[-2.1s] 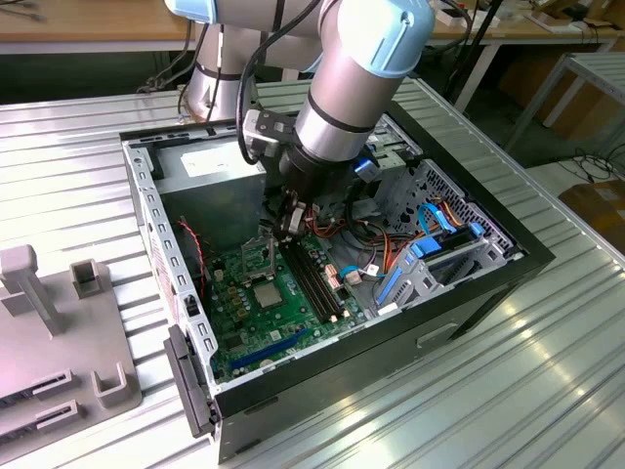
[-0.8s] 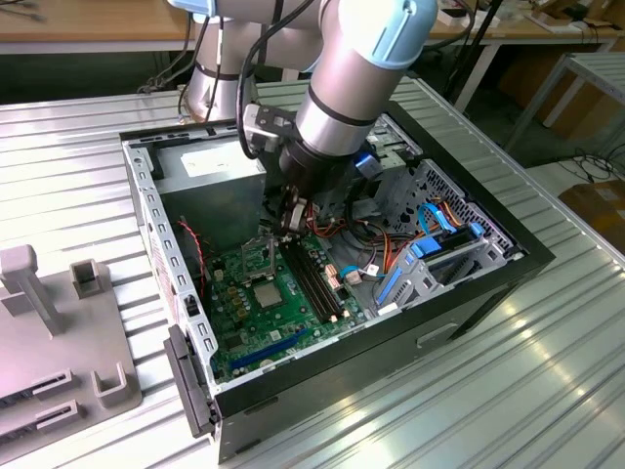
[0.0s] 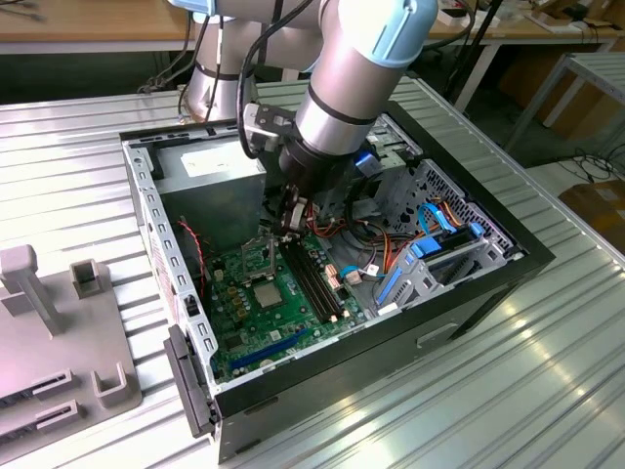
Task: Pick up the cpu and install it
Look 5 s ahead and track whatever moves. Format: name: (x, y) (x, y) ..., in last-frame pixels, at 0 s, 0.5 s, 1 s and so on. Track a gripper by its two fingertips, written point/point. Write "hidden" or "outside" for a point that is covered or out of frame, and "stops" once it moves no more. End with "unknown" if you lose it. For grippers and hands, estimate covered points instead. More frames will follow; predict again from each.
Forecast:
gripper: (279, 232)/(279, 233) (279, 232)/(279, 232) (279, 232)/(279, 232) (280, 233)/(280, 233) (280, 234)/(280, 234) (281, 236)/(281, 236) (282, 238)/(282, 238) (283, 240)/(283, 241) stops

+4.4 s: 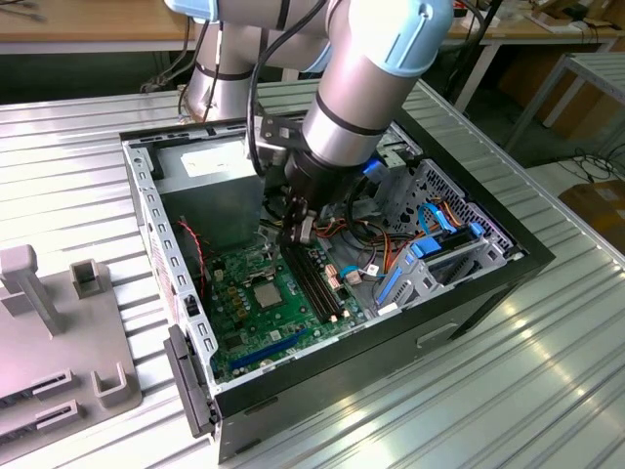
metal CPU socket load plate: (260, 264) (260, 264) (260, 265) (260, 266) (260, 266) (261, 267) (262, 271) (263, 277) (264, 284) (266, 290) (267, 294)

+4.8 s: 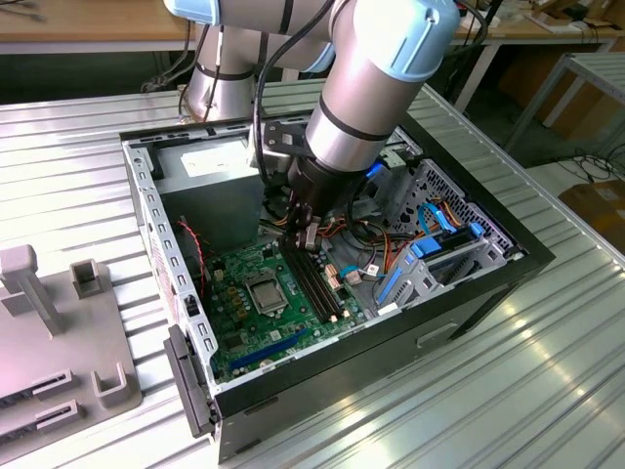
gripper: (287, 248)/(287, 249) (291, 244)/(291, 245) (296, 240)/(296, 240) (295, 236)/(295, 237) (292, 233)/(292, 233) (287, 232)/(287, 233) (282, 232)/(282, 232) (280, 233)/(280, 233) stops

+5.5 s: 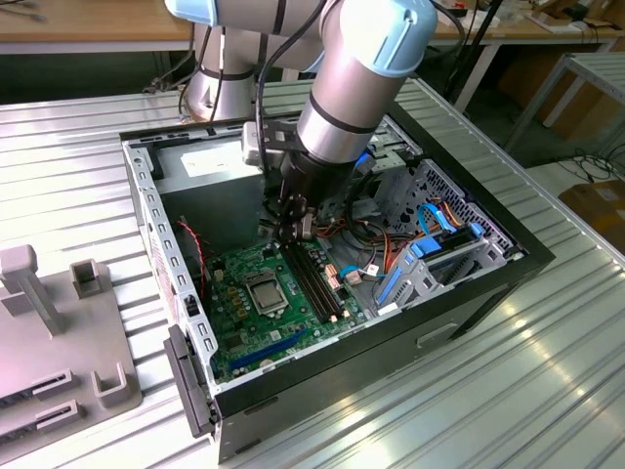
gripper: (280, 240)/(280, 240) (281, 240)/(281, 240) (281, 240)/(281, 240) (281, 240)/(281, 241) (282, 246)/(282, 246) (280, 247)/(280, 247) (279, 247)/(279, 248) (281, 251)/(281, 251) (285, 260)/(285, 260) (289, 269)/(289, 269) (292, 275)/(292, 276)

